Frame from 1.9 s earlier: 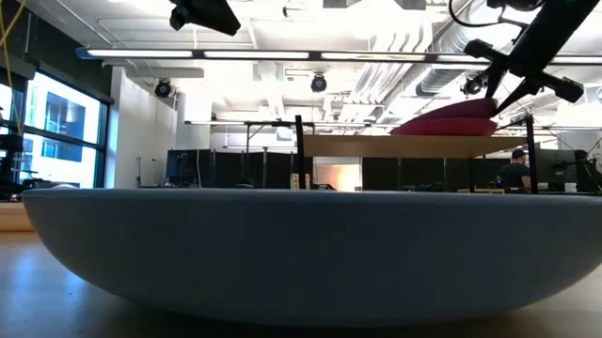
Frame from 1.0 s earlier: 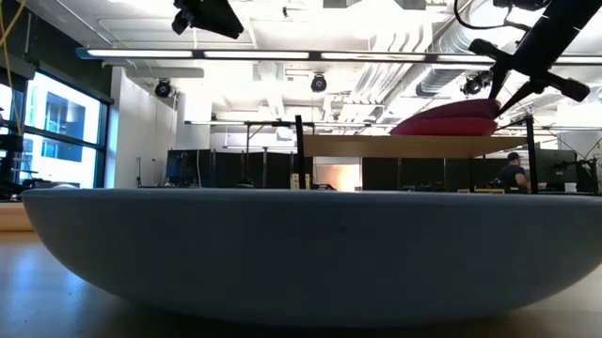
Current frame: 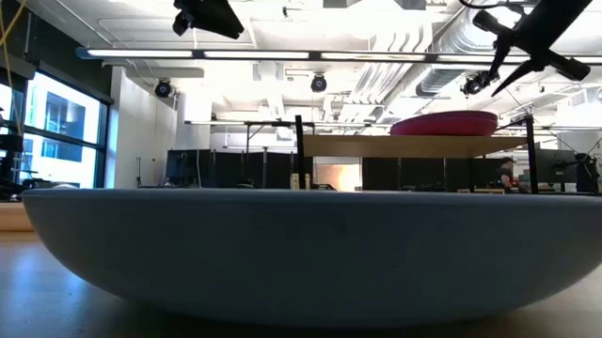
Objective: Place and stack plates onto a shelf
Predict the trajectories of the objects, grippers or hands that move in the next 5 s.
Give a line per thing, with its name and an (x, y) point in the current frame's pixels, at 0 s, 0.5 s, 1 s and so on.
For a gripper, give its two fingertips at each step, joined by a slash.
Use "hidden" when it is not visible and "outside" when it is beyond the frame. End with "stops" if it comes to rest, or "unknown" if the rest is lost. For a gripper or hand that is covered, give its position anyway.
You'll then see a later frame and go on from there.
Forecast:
blue-gray plate: (320, 253) (320, 253) (320, 253) (320, 253) (320, 253) (320, 253) (320, 253) (320, 253) (320, 253) (320, 253) (343, 253)
robot's left gripper: (239, 36)/(242, 32) (224, 51)/(226, 46) (204, 70)/(206, 64) (202, 64)/(203, 57) (202, 64)/(203, 57) (203, 65)/(205, 59) stops
robot's right gripper: (481, 90)/(488, 95) (463, 58)/(469, 65) (441, 42)/(447, 51) (417, 52)/(425, 64) (410, 116)/(420, 129) (404, 121)/(413, 137) (397, 123)/(405, 145) (404, 133)/(415, 159) (416, 181)/(425, 201) (414, 192)/(423, 211) (423, 229)/(432, 241)

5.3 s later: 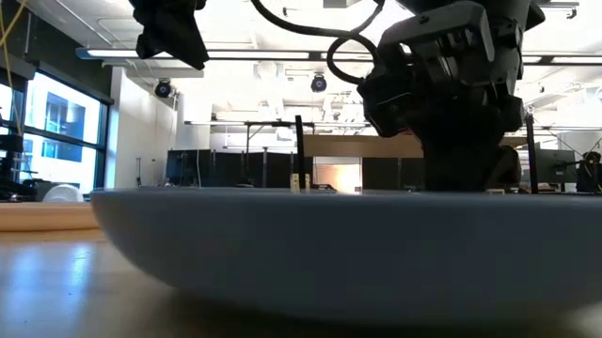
blue-gray plate: (378, 253) (383, 158) (393, 107) (405, 84) (417, 62) (435, 73) (436, 80) (443, 93) (443, 105) (437, 109) (440, 111)
robot's right gripper: (436, 230)/(437, 230) (431, 178)/(431, 178) (427, 108)/(427, 108) (437, 76)/(437, 76) (462, 66)/(462, 66) (483, 72)/(483, 72) (476, 80)/(476, 80) (492, 98)/(492, 98) (493, 104)/(493, 104) (482, 107)/(482, 107) (493, 110)/(493, 110)

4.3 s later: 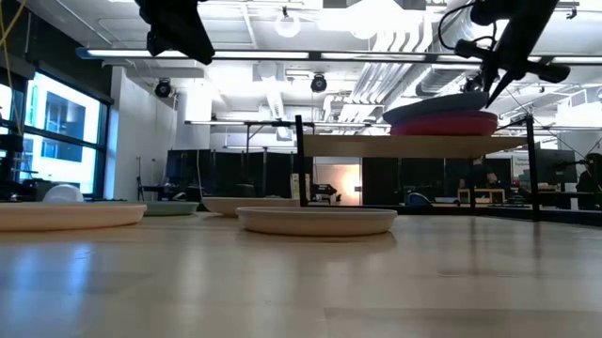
robot's right gripper: (482, 107)/(482, 107) (492, 110)/(492, 110) (488, 109)/(488, 109) (486, 108)/(486, 109) (486, 109)/(486, 109) (486, 109)/(486, 109) (487, 109)/(487, 109) (476, 105)/(494, 111) (464, 77)/(484, 91) (471, 46)/(486, 68) (467, 23)/(481, 50)

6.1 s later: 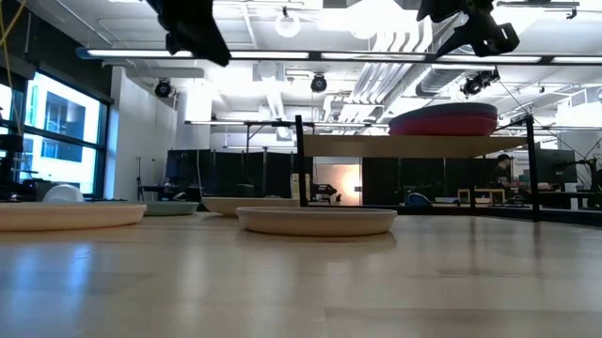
cream plate: (251, 207) (251, 207) (251, 207) (251, 207) (251, 207) (248, 206) (244, 205) (239, 205) (233, 161) (226, 107) (239, 54)
robot's left gripper: (228, 64)/(230, 60) (247, 85)/(249, 84) (241, 135)/(240, 137) (232, 174)/(229, 176) (228, 197)/(225, 199) (227, 200)/(224, 203) (224, 210)/(221, 213) (222, 208)/(222, 208) (229, 171)/(229, 171) (215, 109)/(215, 109) (222, 54)/(222, 54)
robot's right gripper: (419, 24)/(436, 54) (394, 11)/(411, 48) (386, 44)/(408, 78) (389, 55)/(411, 88) (396, 52)/(417, 86) (397, 52)/(418, 87) (396, 52)/(418, 87) (396, 52)/(418, 87) (395, 51)/(416, 86) (381, 65)/(403, 94) outside/(338, 32)

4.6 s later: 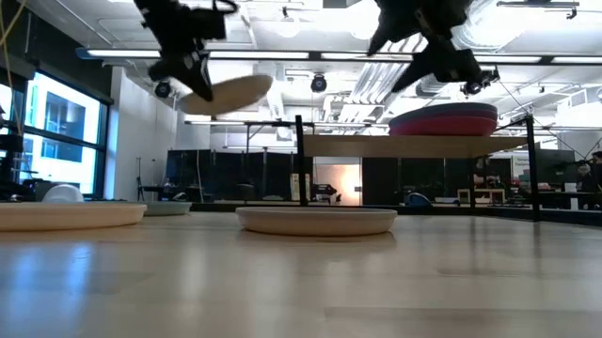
cream plate: (225, 96) (243, 44) (259, 10) (274, 20) (281, 42) (286, 55) (286, 54) (288, 55) (291, 64) (295, 72) (353, 54)
robot's left gripper: (213, 98)/(213, 98) (226, 41)/(226, 41) (228, 17)/(228, 17) (235, 39)/(235, 39) (236, 60)/(236, 61) (236, 63)/(236, 63) (237, 63)/(236, 63) (238, 60)/(237, 62) (238, 63)/(233, 68) (239, 53)/(231, 63) (224, 26)/(219, 33)
robot's right gripper: (372, 59)/(393, 89) outside/(335, 25) outside outside outside/(367, 2) (333, 35)/(352, 51) (329, 49)/(346, 62) (337, 55)/(339, 56) (338, 56)/(338, 56) (349, 65)/(349, 65) (399, 41)/(399, 41)

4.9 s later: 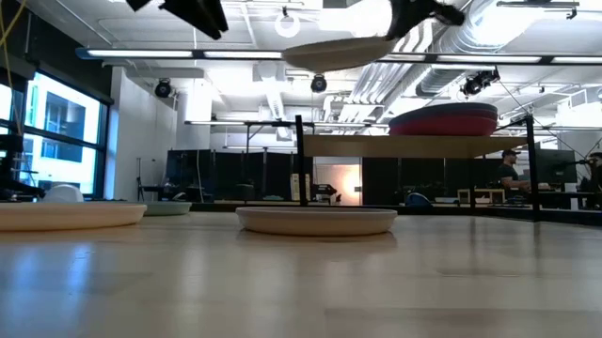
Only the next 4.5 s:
cream plate: (340, 54) (406, 50) (420, 66) (427, 81) (434, 97) (440, 110) stops
robot's right gripper: (387, 47)/(387, 47) (450, 38)/(450, 38) (467, 62)/(467, 62) (474, 90)/(474, 90) (489, 100)/(489, 100) (487, 108)/(487, 108) stops

